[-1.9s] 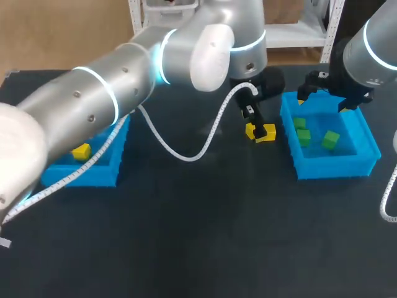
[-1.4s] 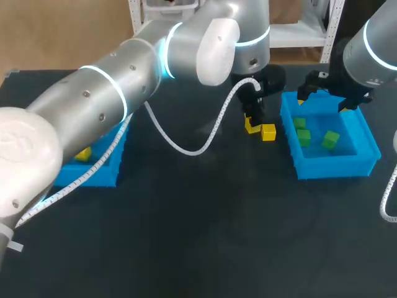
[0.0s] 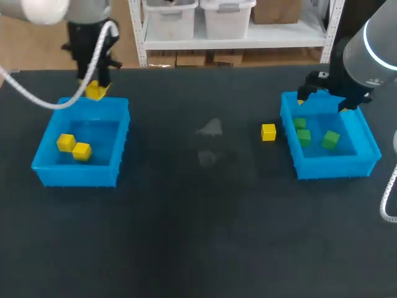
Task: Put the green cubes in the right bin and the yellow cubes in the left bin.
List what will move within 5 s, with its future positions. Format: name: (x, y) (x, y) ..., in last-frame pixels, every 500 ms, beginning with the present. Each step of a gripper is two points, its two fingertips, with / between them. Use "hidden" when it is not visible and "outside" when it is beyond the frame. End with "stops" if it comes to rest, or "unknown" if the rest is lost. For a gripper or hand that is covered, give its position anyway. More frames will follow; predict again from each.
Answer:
yellow cube: (95, 91) (71, 127) (62, 158) stops
robot's left gripper: (88, 90)/(99, 94) (64, 127)/(75, 130) (65, 114)/(92, 125) (137, 99)/(160, 119) (188, 106)/(206, 130) (222, 109)/(233, 134) (238, 110)/(248, 135) (250, 113)/(260, 138) (253, 110)/(264, 135) (252, 110)/(266, 134) (250, 114)/(265, 138)

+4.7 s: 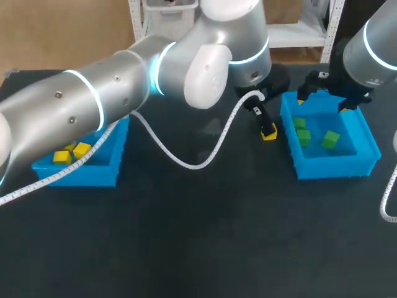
robot's left gripper: (252, 111)/(266, 135) (250, 114)/(265, 137) (251, 115)/(267, 138) (251, 116)/(268, 140) (255, 123)/(263, 134) (257, 129)/(257, 129) (250, 122)/(263, 138) (252, 119)/(272, 142) (252, 118)/(272, 141) (257, 122)/(269, 136) (261, 130)/(261, 130)

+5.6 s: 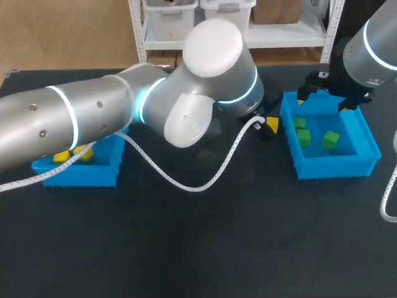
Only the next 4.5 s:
yellow cube: (272, 125) (272, 125) (272, 125) (272, 125) (271, 122) (266, 119) (241, 109) (197, 97) (127, 96) (84, 111)
robot's left gripper: (250, 120)/(267, 138) (247, 119)/(269, 142) (250, 117)/(272, 140) (255, 116)/(276, 138) (260, 121)/(270, 131) (257, 121)/(265, 129) (237, 113)/(245, 120) (186, 102)/(196, 107) (117, 103)/(129, 107) (73, 120)/(87, 123)

